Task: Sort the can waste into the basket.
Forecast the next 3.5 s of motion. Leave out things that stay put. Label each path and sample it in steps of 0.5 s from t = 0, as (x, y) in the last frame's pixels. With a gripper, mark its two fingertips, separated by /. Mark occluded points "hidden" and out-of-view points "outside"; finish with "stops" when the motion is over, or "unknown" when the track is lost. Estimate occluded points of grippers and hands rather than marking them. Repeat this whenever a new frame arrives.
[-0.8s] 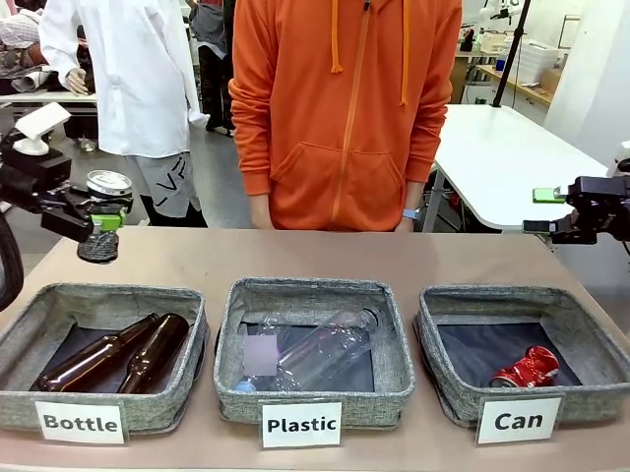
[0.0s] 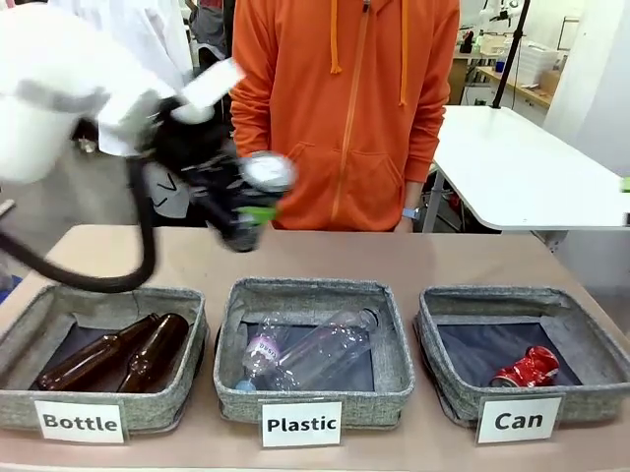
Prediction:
crushed black and silver can: (254, 202) (474, 235) (530, 265) (529, 292) (517, 317) (506, 342) (498, 342) (494, 342)
robot's left gripper: (306, 227)/(307, 225) (526, 259)/(527, 257) (567, 305)/(568, 304) (538, 315)/(553, 277) (533, 313)/(547, 277) (532, 308)/(548, 269) (415, 270)/(424, 242) (197, 227)/(217, 218)
robot's right gripper: outside outside outside outside outside outside outside (484, 246)/(500, 211)

